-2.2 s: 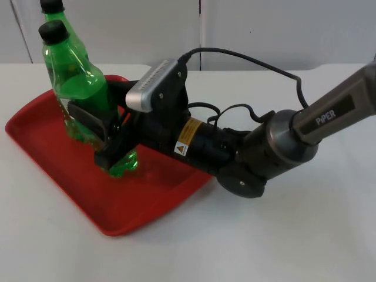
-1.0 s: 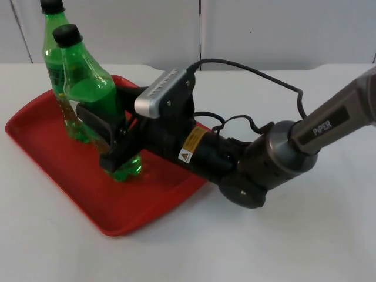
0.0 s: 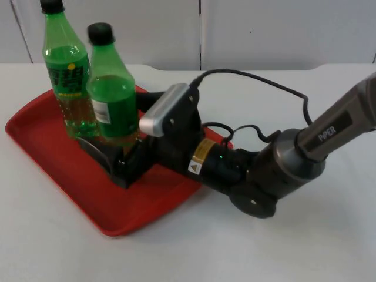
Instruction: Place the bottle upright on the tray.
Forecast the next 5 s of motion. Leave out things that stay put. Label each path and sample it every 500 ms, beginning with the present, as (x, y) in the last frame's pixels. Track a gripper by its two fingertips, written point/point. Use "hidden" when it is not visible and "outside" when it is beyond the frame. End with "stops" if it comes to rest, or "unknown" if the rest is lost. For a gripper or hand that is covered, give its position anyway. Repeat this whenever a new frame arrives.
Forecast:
robot's right gripper: (87, 138)/(124, 104) (136, 169)/(170, 133) (167, 175)/(200, 134) (193, 163)/(229, 126) (232, 146)/(276, 115) (271, 138)/(323, 107) (297, 103)/(355, 70) outside outside outside outside

